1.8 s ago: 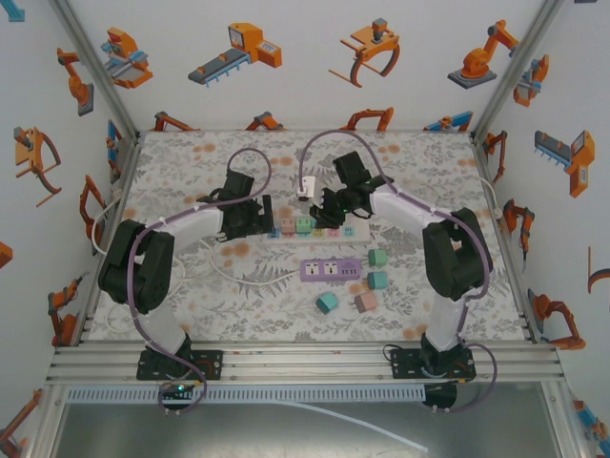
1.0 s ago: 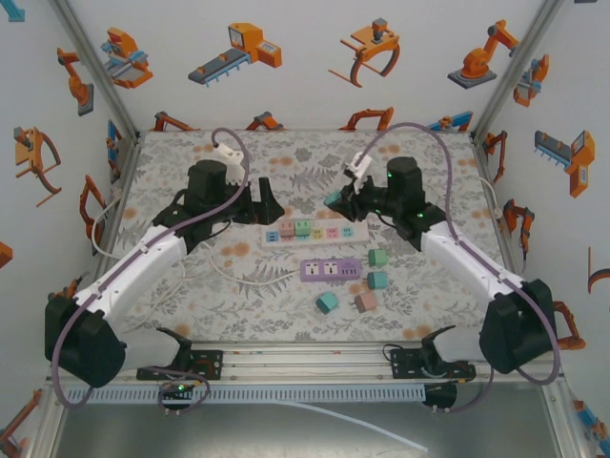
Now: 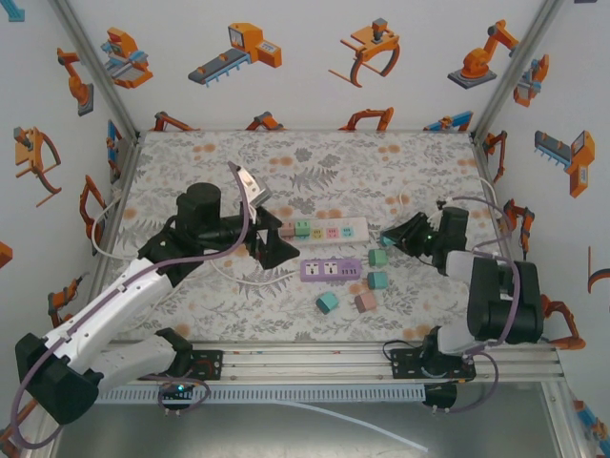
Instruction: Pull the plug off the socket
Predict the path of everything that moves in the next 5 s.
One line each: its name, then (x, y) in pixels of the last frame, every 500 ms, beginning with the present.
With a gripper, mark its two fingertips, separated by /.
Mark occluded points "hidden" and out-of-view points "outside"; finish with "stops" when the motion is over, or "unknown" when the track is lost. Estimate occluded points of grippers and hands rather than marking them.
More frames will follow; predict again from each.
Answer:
green cube plug: (302, 228) (302, 228) (302, 228) (302, 228) (302, 228) (302, 229) (302, 229) (302, 229) (302, 229) (301, 225) (303, 211)
robot's left gripper: (284, 211)/(299, 238) (282, 213)/(300, 238) (270, 208)/(294, 230) (243, 200)/(276, 206) (229, 209)/(260, 203) (232, 220)/(259, 213) (241, 225)/(265, 218) (243, 229)/(266, 222) (244, 227)/(268, 223) (246, 225)/(270, 222) (240, 221)/(267, 219)
robot's right gripper: (396, 222)/(401, 228) (394, 224)/(400, 234) (409, 222)/(418, 232) (386, 187)/(400, 188) (315, 207)/(323, 188) (297, 219)/(298, 199) (293, 229)/(293, 214) (291, 227)/(291, 218) (291, 227)/(291, 218) (290, 224)/(290, 215) (290, 202)/(292, 192)

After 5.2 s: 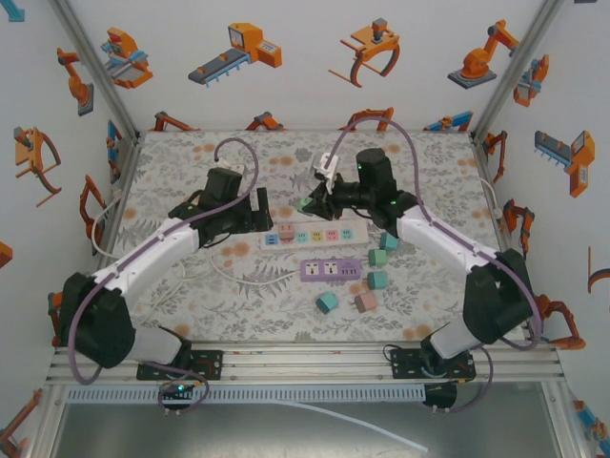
green cube plug: (305, 206) (368, 202) (398, 240) (400, 260) (401, 266) stops
robot's left gripper: (241, 209)/(269, 208) (266, 199)/(289, 212) (288, 213)/(300, 241) (290, 218)/(301, 248) (293, 221)/(306, 252) (281, 211)/(304, 237) (273, 205)/(301, 226) (230, 203)/(261, 204) (217, 216)/(248, 206) (233, 227)/(259, 219) (244, 235)/(266, 229)
robot's right gripper: (299, 198)/(303, 188) (375, 183)/(383, 183) (420, 226)/(425, 232) (417, 249)/(421, 257) (417, 249)/(423, 260) (421, 237)/(429, 246) (351, 211)/(363, 202) (294, 218)/(300, 201) (276, 227)/(276, 210) (275, 232)/(275, 219) (274, 230)/(274, 220)

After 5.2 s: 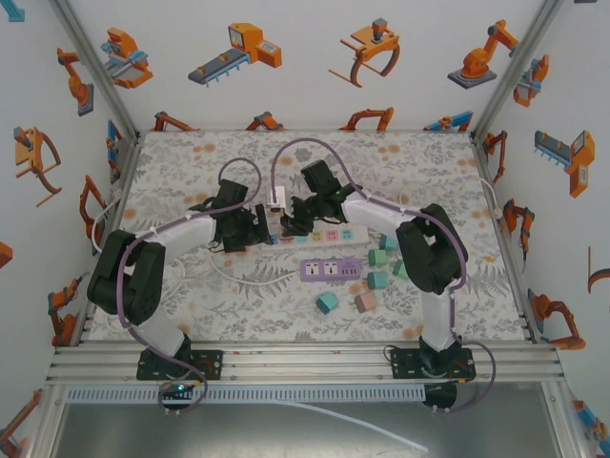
pink cube plug: (287, 228) (284, 221) (283, 211) (319, 201) (361, 212) (403, 228) (410, 238) (408, 246) stops
robot's left gripper: (245, 234)/(267, 229) (245, 233)/(267, 227) (243, 232)/(266, 227) (235, 212)/(261, 206) (262, 190)/(284, 199) (305, 228)/(315, 254) (306, 241)/(314, 270) (304, 240)/(315, 269) (282, 222)/(303, 249) (191, 218)/(229, 220) (162, 237)/(198, 233)
robot's right gripper: (274, 230)/(274, 220) (273, 226)/(273, 216) (271, 206)/(273, 196) (308, 184)/(313, 176) (402, 177)/(408, 180) (431, 209)/(435, 216) (426, 226)/(429, 234) (424, 234)/(429, 246) (452, 223)/(463, 235) (438, 221)/(467, 235) (414, 208)/(446, 214)

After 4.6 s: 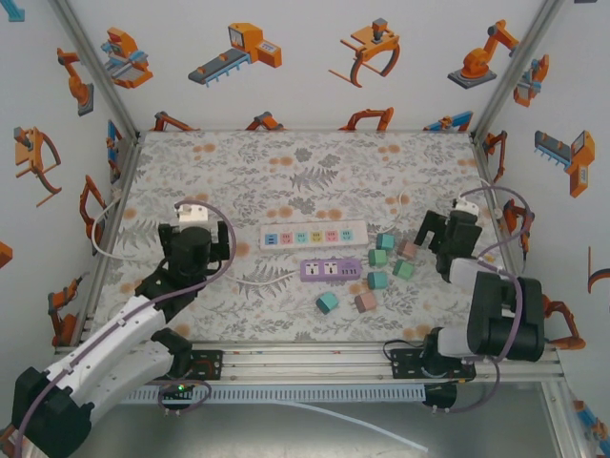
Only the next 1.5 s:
robot's left gripper: (179, 224)/(217, 223) (162, 237)/(198, 233) (162, 225)/(196, 219) (166, 218)/(198, 213)
robot's right gripper: (431, 220)/(461, 232) (414, 209)/(445, 215) stops

